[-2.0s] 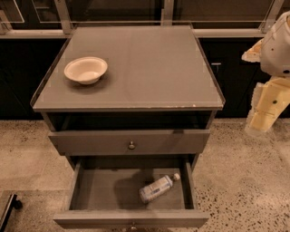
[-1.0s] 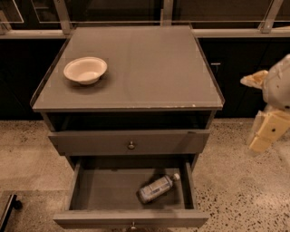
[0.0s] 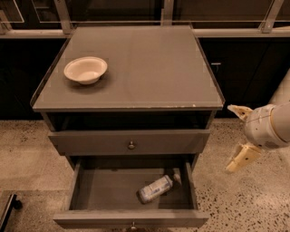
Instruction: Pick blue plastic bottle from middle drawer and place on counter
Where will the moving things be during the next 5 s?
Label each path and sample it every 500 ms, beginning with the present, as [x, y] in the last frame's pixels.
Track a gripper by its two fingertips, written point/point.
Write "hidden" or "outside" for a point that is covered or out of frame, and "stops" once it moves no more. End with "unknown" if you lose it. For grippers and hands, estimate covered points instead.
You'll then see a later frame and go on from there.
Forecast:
robot gripper: [228, 107]/[227, 170] [225, 114]/[221, 175] [217, 128]/[207, 184] [210, 142]/[193, 194] [210, 151]/[190, 200] [198, 162]/[184, 210] [184, 172]/[176, 219] [180, 175]/[173, 221] [179, 176]/[171, 221] [180, 169]/[171, 212] [179, 164]/[169, 205]

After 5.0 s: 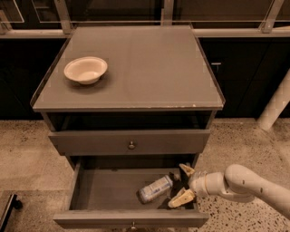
blue-labeled plastic bottle: [158, 188] [158, 188] [158, 188] [158, 188] [157, 188] [155, 188] [151, 187] [150, 186] [149, 186] [151, 186] [151, 184]
robot gripper: [179, 164]/[169, 205] [175, 162]/[165, 201] [170, 159]/[160, 197] [168, 160]/[157, 198] [167, 164]/[154, 201] [164, 169]/[152, 202] [159, 175]/[153, 193] [158, 176]/[153, 192] [157, 177]/[151, 193] [159, 176]/[153, 193] [160, 174]/[154, 192]

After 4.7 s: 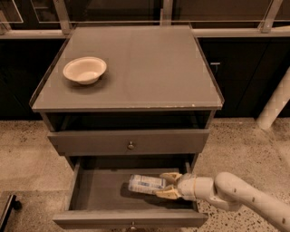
blue-labeled plastic bottle: [151, 186] [150, 184] [149, 181] [148, 180] [146, 175] [141, 159] [140, 147] [141, 138] [140, 126] [145, 111] [151, 95]
robot gripper: [160, 175]/[154, 193] [160, 173]/[154, 192] [159, 170]/[153, 191] [158, 168]/[152, 189] [155, 161]/[150, 185] [151, 141]/[147, 169] [150, 128]/[147, 158] [150, 118]/[148, 148] [148, 107]/[148, 135] [153, 92]/[154, 119] [158, 78]/[160, 103]

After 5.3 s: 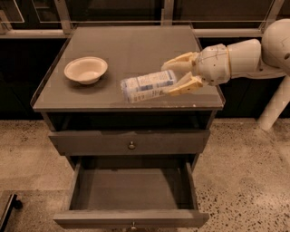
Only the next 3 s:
blue-labeled plastic bottle: [155, 85] [159, 81] [164, 78] [165, 78] [166, 79] [167, 81] [168, 83]
robot gripper: [162, 68]/[164, 92] [167, 65]/[166, 88] [172, 63]/[168, 84] [173, 63]/[169, 85] [174, 64]/[170, 86] [179, 55]/[171, 92] [183, 46]/[172, 97]

